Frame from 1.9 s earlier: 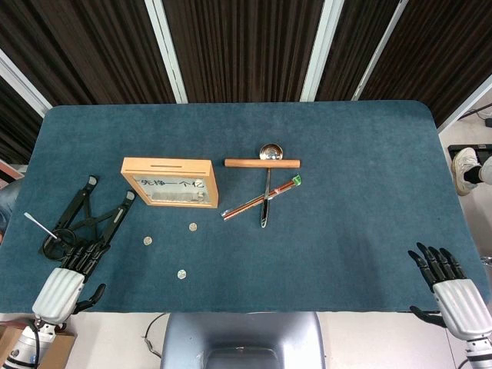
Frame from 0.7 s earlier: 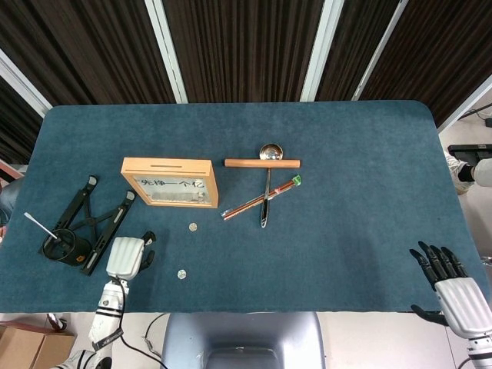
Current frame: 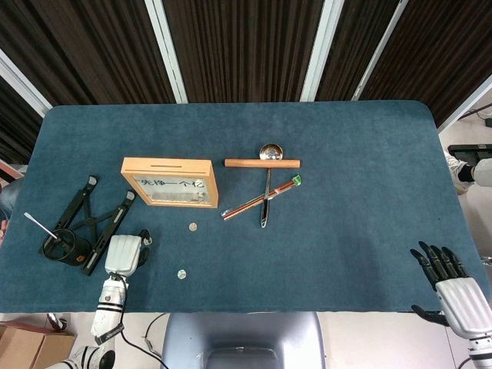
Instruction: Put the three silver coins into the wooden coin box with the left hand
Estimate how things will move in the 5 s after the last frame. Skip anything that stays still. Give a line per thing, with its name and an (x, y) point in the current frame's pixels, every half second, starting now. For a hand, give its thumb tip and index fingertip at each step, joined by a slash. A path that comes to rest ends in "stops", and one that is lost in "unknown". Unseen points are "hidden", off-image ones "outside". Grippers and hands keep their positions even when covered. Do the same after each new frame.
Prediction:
silver coin: (148, 241) (148, 241) (148, 241) (148, 241) (148, 241) (148, 241) (147, 242) (146, 241) (146, 237) (143, 213) (156, 176)
left robot hand: (148, 248)/(148, 238) (147, 247)/(148, 238) (147, 245)/(148, 238) (147, 245)/(150, 238) (148, 244)/(150, 238) (148, 244)/(150, 238) (147, 244)/(149, 239) (146, 244)/(147, 239) (146, 239)/(147, 234) (141, 214)/(144, 211) (153, 177)/(155, 173)

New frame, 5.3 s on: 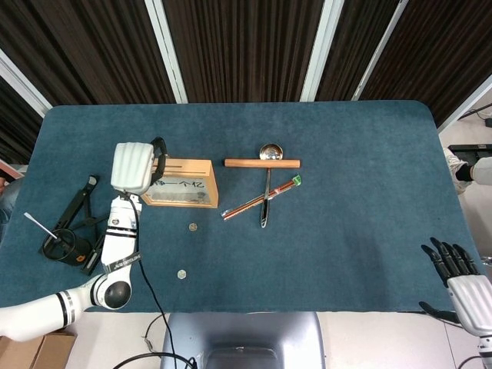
silver coin: (166, 156) (170, 163) (171, 165) hidden hidden hidden hidden hidden hidden hidden hidden
left robot hand: (164, 157)/(165, 153) (169, 163)/(170, 160) (170, 166)/(173, 155) (171, 184)/(177, 164) (175, 231)/(183, 214) (183, 281)/(188, 270) (187, 282)/(193, 271) (183, 280)/(188, 271) stops
right robot hand: (420, 303)/(421, 246) (420, 302)/(423, 245) (420, 302)/(422, 245) (419, 303)/(422, 246) (418, 306)/(419, 248) (413, 310)/(411, 253) stops

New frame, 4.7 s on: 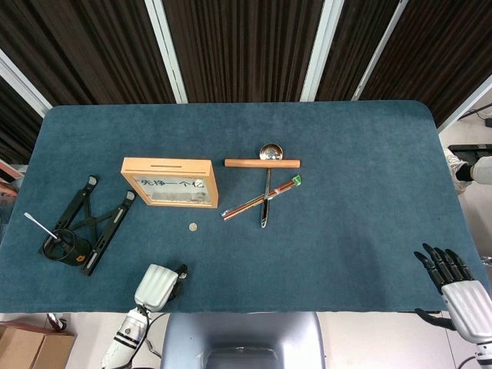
silver coin: (181, 274) (181, 274) (180, 274) (178, 274) (177, 273) (171, 254) (158, 195) (173, 159) (178, 164) (178, 165) hidden
left robot hand: (181, 281)/(185, 272) (181, 279)/(185, 272) (180, 278)/(184, 271) (178, 277)/(182, 271) (177, 276)/(180, 270) (169, 255)/(172, 251) (156, 197)/(159, 193) (171, 160)/(172, 156) (175, 165)/(177, 161) (177, 166)/(178, 162) (178, 170)/(181, 145)

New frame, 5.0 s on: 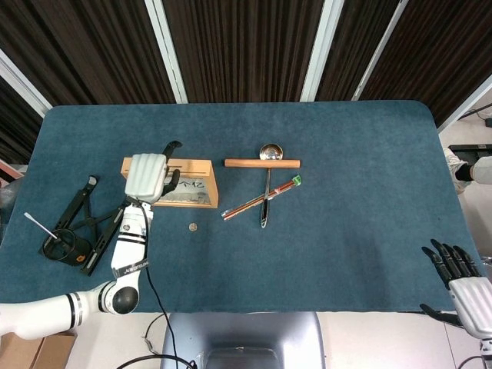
left robot hand: (178, 170)/(181, 145) (189, 227)/(196, 211) (194, 236)/(198, 223) (192, 236)/(196, 226) (191, 234)/(195, 224) stops

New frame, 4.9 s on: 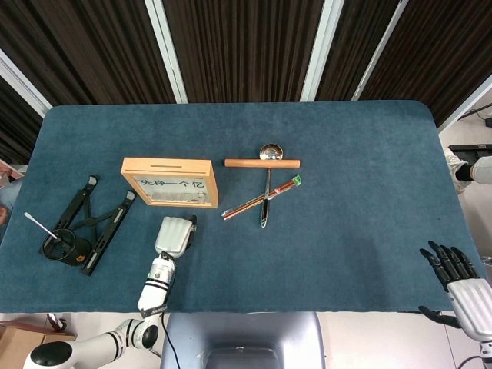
silver coin: (193, 227) (192, 227) (191, 228) hidden hidden (186, 217) (176, 185) (167, 162) (169, 164) (169, 165) hidden
left robot hand: (192, 231)/(195, 224) (192, 231)/(195, 224) (191, 230)/(194, 224) (189, 230)/(191, 224) (188, 229)/(191, 224) (185, 218)/(187, 214) (174, 186)/(176, 182) (165, 163)/(166, 160) (168, 165)/(169, 161) (168, 166)/(169, 163) (168, 169)/(170, 149)

